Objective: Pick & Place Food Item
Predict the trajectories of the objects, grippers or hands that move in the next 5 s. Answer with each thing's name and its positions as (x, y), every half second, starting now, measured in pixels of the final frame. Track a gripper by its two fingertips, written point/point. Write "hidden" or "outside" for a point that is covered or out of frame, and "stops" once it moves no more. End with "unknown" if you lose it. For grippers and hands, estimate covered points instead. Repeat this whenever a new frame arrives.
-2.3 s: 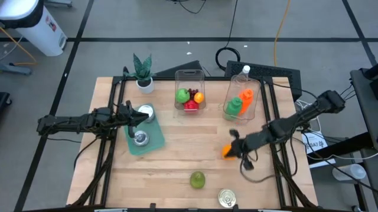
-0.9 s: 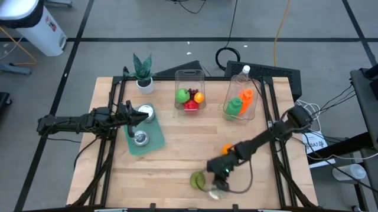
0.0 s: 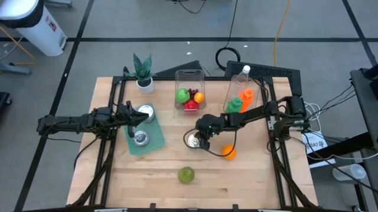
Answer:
blue tin can with silver lid: (194, 140) (197, 139) (197, 138) (197, 138) (196, 138) (197, 137) (200, 135) (200, 135) (200, 137) stops
robot's left gripper: (149, 115)/(149, 116) (149, 115)/(149, 117) (149, 115)/(149, 117) (149, 115)/(149, 117) (149, 115)/(149, 117) (149, 115)/(149, 117) (149, 115)/(149, 117) (158, 124)/(158, 126) (171, 130)/(171, 135) (183, 130)/(181, 144) (192, 131)/(190, 147)
robot's right gripper: (197, 135)/(197, 135) (193, 132)/(193, 130) (204, 141)/(202, 134) (202, 144)/(200, 138) (202, 144)/(201, 141) (203, 141)/(203, 141) (202, 142)/(202, 142) (201, 140)/(201, 140) (199, 140)/(199, 140) (199, 138)/(199, 138) (196, 134)/(196, 134)

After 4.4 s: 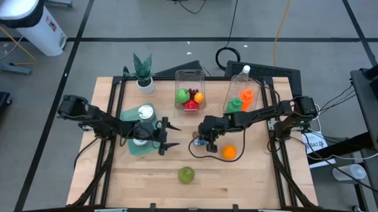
blue tin can with silver lid: (200, 138) (198, 137) (196, 137) (194, 136) (190, 135) (170, 130) (148, 127) (144, 129) (140, 132) (138, 134) (138, 135)
robot's left gripper: (181, 131)/(180, 144) (191, 132)/(189, 148) (192, 126)/(191, 141) (193, 129)/(192, 143) (192, 130)/(192, 137) (169, 123)/(171, 130) (141, 124)/(143, 131) (134, 130)/(137, 136) (135, 130)/(138, 136) (136, 132)/(141, 145) (138, 133)/(143, 146)
robot's right gripper: (199, 138)/(199, 138) (197, 134)/(197, 134) (194, 133)/(194, 133) (192, 132)/(192, 132) (191, 133)/(191, 132) (195, 139)/(194, 130) (195, 136)/(194, 128) (196, 137)/(196, 130) stops

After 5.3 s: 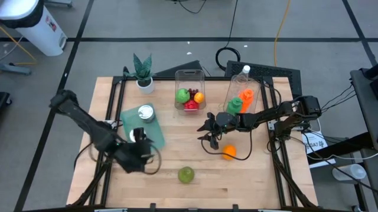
orange: (229, 152) (229, 152) (229, 152) (229, 152) (229, 152) (229, 152) (229, 151) (226, 150) (218, 149) (205, 126) (194, 92)
robot's left gripper: (154, 140)/(154, 153) (156, 141)/(155, 143) (153, 122)/(153, 124) (151, 117)/(151, 119) (150, 114)/(151, 116) (150, 116)/(151, 118) (151, 117)/(151, 119) (151, 117)/(151, 119) (151, 117)/(151, 119) (150, 116)/(150, 118) (150, 114)/(150, 116)
robot's right gripper: (197, 138)/(196, 131) (197, 137)/(196, 130) (197, 138)/(196, 132) (203, 133)/(202, 125) (226, 155)/(221, 141) (228, 162)/(224, 146) (228, 160)/(225, 144) (229, 158)/(227, 144) (221, 159)/(219, 147) (205, 141)/(204, 127) (192, 97)/(196, 85)

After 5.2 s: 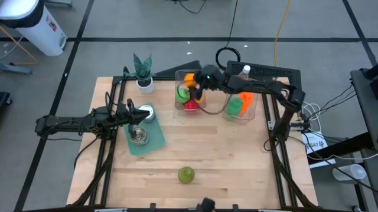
robot's right gripper: (189, 87)/(194, 77) (189, 86)/(194, 77) (190, 92)/(195, 80) (188, 88)/(193, 74) (219, 90)/(219, 86) (236, 112)/(236, 112) (230, 116)/(230, 116) (229, 116)/(229, 116) (228, 120)/(228, 120) (222, 126)/(222, 126) (202, 142)/(201, 136)

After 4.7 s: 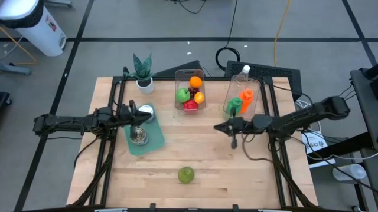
olive green pear: (186, 175) (186, 175) (186, 175) (186, 175) (186, 175) (186, 175) (186, 167) (202, 148) (209, 144) stops
robot's right gripper: (214, 127)/(214, 127) (196, 154)/(195, 144) (187, 172)/(184, 161) (184, 177)/(181, 167) (184, 175)/(182, 168) (184, 173)/(183, 170) (185, 166)/(184, 162) (204, 146)/(203, 143) (212, 140)/(212, 137) stops

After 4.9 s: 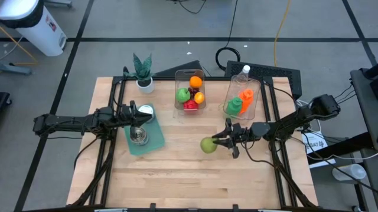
olive green pear: (209, 145) (209, 145) (200, 131) (198, 114) (197, 97) (195, 85) (191, 83) (192, 88) stops
robot's left gripper: (152, 115)/(152, 117) (152, 115)/(152, 117) (147, 107)/(147, 109) (147, 105)/(147, 107) (147, 104)/(148, 106) (147, 101)/(148, 103) (148, 102)/(148, 103) (148, 102)/(148, 104) (148, 104)/(149, 105) (150, 107)/(151, 109) (149, 109)/(149, 111)
robot's right gripper: (213, 141)/(212, 138) (213, 141)/(212, 138) (206, 128)/(205, 125) (201, 111)/(201, 108) (200, 100)/(201, 97) (193, 79)/(194, 77) (189, 75)/(191, 73) (188, 82)/(191, 78) (191, 78)/(196, 68) (217, 87)/(218, 82) (234, 105)/(234, 105)

